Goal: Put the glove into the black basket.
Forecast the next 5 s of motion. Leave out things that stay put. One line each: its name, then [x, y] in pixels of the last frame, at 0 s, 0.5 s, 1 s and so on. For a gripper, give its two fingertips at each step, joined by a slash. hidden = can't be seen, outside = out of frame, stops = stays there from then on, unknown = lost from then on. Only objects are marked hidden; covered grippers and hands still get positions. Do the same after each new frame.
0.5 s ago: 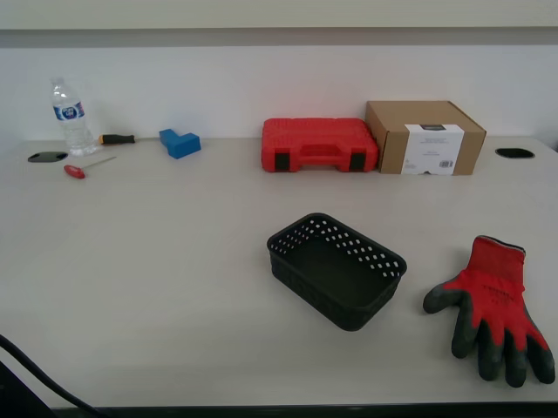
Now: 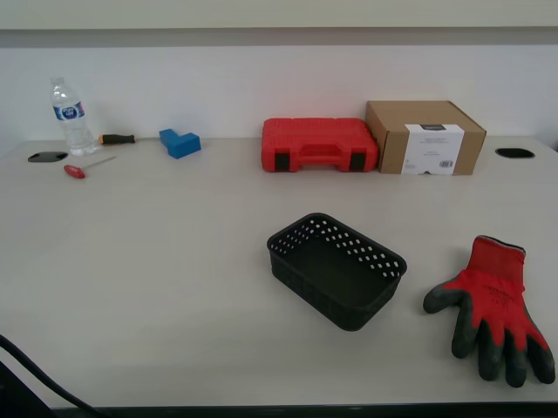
red and black work glove: [493, 310] [493, 310] [493, 310] [493, 310] [493, 310] [494, 311] [495, 312] [495, 314] [493, 301] [462, 247] [384, 168]
black robot gripper: outside outside outside outside [507, 246]/[512, 247] [498, 246]/[512, 246] [492, 253]/[514, 251] [495, 265]/[512, 261] [494, 256]/[502, 252] [460, 198]/[466, 195] [380, 117]/[385, 117]

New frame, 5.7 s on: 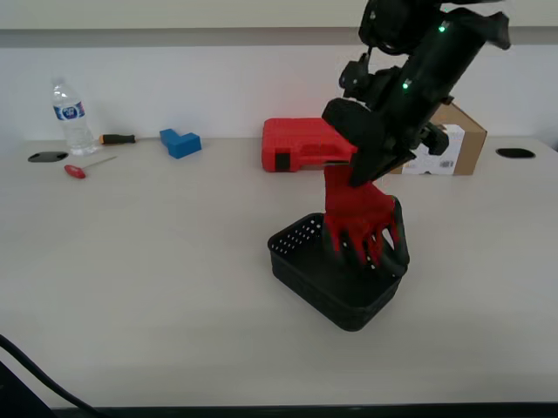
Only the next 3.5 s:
red and black work glove: [363, 219] [343, 244] [339, 243] [309, 253] [304, 257] stops
black robot gripper: [351, 185]/[357, 185] [326, 224]/[331, 222] [318, 223]/[336, 220] [332, 111]/[353, 110] [348, 81]/[370, 81] [360, 75]/[382, 76] stops

